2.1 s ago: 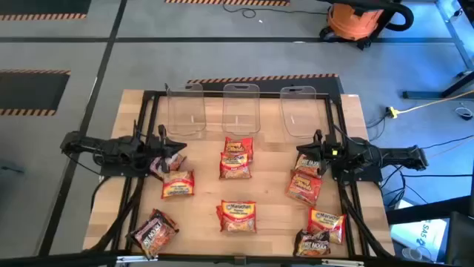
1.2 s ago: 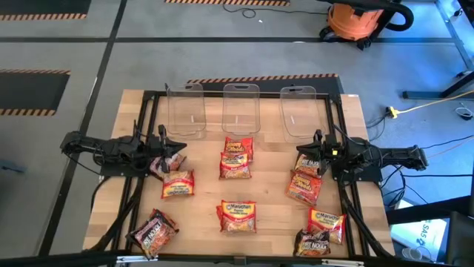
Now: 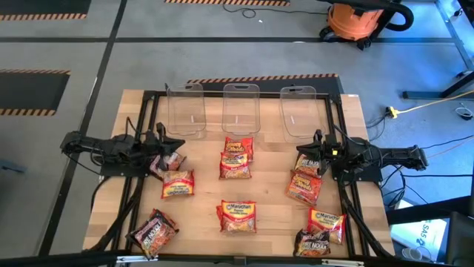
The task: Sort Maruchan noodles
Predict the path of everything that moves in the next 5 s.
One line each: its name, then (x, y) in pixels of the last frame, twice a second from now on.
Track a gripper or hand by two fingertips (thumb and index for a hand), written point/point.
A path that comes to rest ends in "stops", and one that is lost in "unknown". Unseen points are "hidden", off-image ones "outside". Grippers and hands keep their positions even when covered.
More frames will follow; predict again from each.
red and yellow Maruchan packet: (235, 165) (235, 165) (235, 165) (235, 165) (235, 165) (235, 165) (234, 165) (236, 156) (239, 122) (239, 103) (238, 89)
robot's left gripper: (185, 142)/(185, 142) (184, 138)/(184, 138) (201, 143)/(201, 143) (213, 150)/(213, 151) (214, 158)/(215, 161) (215, 159)/(215, 164) (215, 158)/(215, 162) (216, 156)/(216, 160) stops
robot's right gripper: (297, 148)/(297, 148) (300, 136)/(300, 136) (286, 138)/(287, 138) (263, 150)/(266, 141) (236, 163)/(238, 152) (233, 166)/(235, 156) (234, 166)/(234, 165) (237, 158)/(237, 158) (245, 124)/(245, 124) (246, 95)/(246, 95) (242, 90)/(242, 90)

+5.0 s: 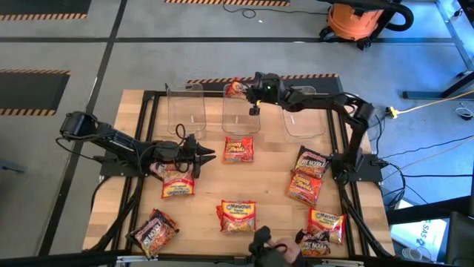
red and yellow Maruchan packet: (238, 89) (241, 95) stops
red and yellow Maruchan packet: (238, 217) (238, 217) (238, 217) (238, 217) (238, 217) (238, 217) (238, 217) (241, 216) (244, 215) (248, 215) (250, 214)
orange-red Saucy Noods packet: (233, 216) (233, 216) (233, 216) (233, 216) (233, 216) (233, 216) (233, 216) (237, 214) (242, 210) (244, 206) (247, 203)
robot's left gripper: (215, 152)/(216, 156) (215, 152)/(216, 156) (215, 153)/(216, 157) (215, 153)/(216, 157) (216, 155)/(217, 159) (222, 173)/(222, 178) (226, 210)/(225, 216) (234, 228)/(232, 234) (235, 226)/(234, 231) (236, 222)/(235, 228) (238, 217)/(238, 222)
robot's right gripper: (242, 90)/(242, 90) (245, 96)/(245, 96) (245, 100)/(245, 98) (245, 93)/(246, 88) (249, 136)/(249, 130) (252, 181)/(250, 175) (248, 194)/(247, 185) (241, 201)/(241, 191) (242, 207)/(242, 198) (241, 206)/(244, 197) (246, 215)/(247, 206)

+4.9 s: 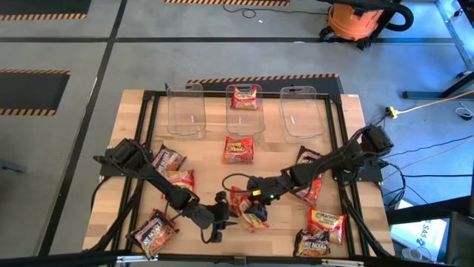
red and yellow Maruchan packet: (250, 214) (250, 215) (250, 215) (247, 210) (240, 185) (238, 138) (241, 99) (242, 94) (243, 101) stops
human hand: outside outside outside outside outside outside outside (276, 259)/(273, 252) (272, 254)/(267, 247) (271, 251)/(266, 244) outside
robot's left gripper: (238, 217)/(238, 223) (239, 216)/(239, 221) (239, 216)/(239, 221) (227, 218)/(226, 223) (215, 202)/(214, 207) (217, 183)/(216, 189) (208, 157)/(209, 162) (206, 149)/(207, 154) stops
robot's right gripper: (244, 213)/(246, 203) (246, 217)/(249, 209) (246, 215)/(247, 212) (245, 210)/(245, 210) (241, 189)/(241, 189) (240, 144)/(240, 144) (245, 93)/(245, 93) (245, 98)/(245, 98) (246, 108)/(246, 108) (245, 110)/(244, 105) (248, 111)/(248, 101)

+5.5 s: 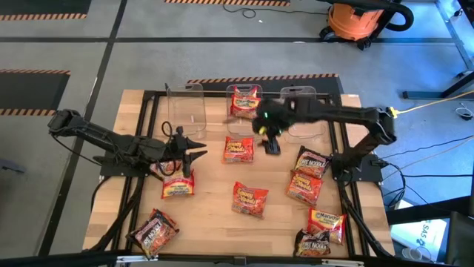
red and yellow Maruchan packet: (326, 225) (326, 225) (326, 225) (326, 225) (326, 225) (326, 225) (321, 220) (308, 206) (292, 185) (274, 154) (255, 123)
robot's left gripper: (206, 146)/(208, 152) (218, 179)/(217, 184) (227, 205)/(226, 211) (228, 207)/(227, 213) (228, 207)/(227, 212) (228, 205)/(227, 211) (229, 202)/(229, 208) (230, 200)/(230, 205) (227, 193)/(226, 199) (217, 170)/(217, 175) (217, 166)/(217, 172)
robot's right gripper: (258, 147)/(257, 136) (260, 191)/(259, 179) (280, 217)/(280, 205) (315, 210)/(318, 199) (324, 216)/(327, 206) (322, 223)/(323, 215) (321, 220)/(321, 220) (312, 210)/(312, 210) (288, 181)/(288, 181) (268, 131)/(268, 131) (251, 101)/(251, 101)

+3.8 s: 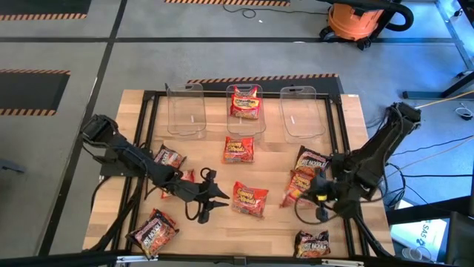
red and yellow Maruchan packet: (300, 197) (281, 166) (262, 135) (244, 105) (243, 113) (243, 116) stops
red and yellow Maruchan packet: (178, 184) (178, 184) (178, 184) (178, 184) (178, 184) (178, 184) (178, 184) (182, 183) (188, 184) (189, 185) (196, 182)
robot's left gripper: (230, 199)/(229, 204) (219, 178)/(219, 183) (217, 167)/(217, 172) (217, 167)/(217, 172) (217, 166)/(217, 172) (217, 166)/(217, 172) (202, 170)/(202, 175) (166, 186)/(167, 190) (208, 193)/(208, 197) (180, 187)/(180, 192) (191, 187)/(191, 192)
robot's right gripper: (298, 195)/(298, 195) (275, 151)/(275, 151) (259, 108)/(259, 108) (245, 107)/(245, 107) (243, 113)/(244, 113) (244, 115)/(246, 106) (247, 142)/(247, 132) (245, 186)/(244, 175) (241, 190)/(241, 179) (225, 182)/(227, 170) (211, 185)/(216, 176)

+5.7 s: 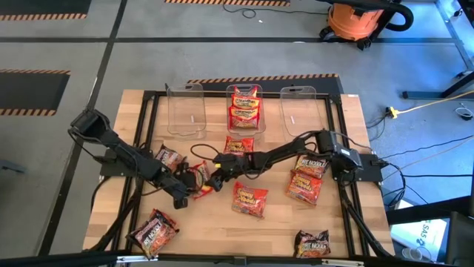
red and yellow Maruchan packet: (197, 181) (198, 181) (201, 181) (203, 177) (205, 173) (225, 139) (237, 119) (240, 122) (243, 124) stops
robot's left gripper: (195, 186)/(195, 191) (196, 186)/(196, 191) (198, 186)/(198, 191) (199, 186)/(199, 191) (193, 186)/(192, 191) (194, 180)/(194, 185) (195, 177)/(195, 183) (196, 177)/(196, 182) (196, 176)/(197, 181) (212, 188)/(212, 193) (233, 204)/(233, 210)
robot's right gripper: (204, 182)/(210, 175) (201, 183)/(208, 177) (199, 180)/(206, 175) (202, 179)/(203, 178) (205, 173)/(206, 171) (226, 133)/(226, 132) (245, 114)/(245, 112) (248, 124)/(248, 123) (253, 128)/(253, 117) (262, 166)/(263, 154) (252, 188)/(254, 176)

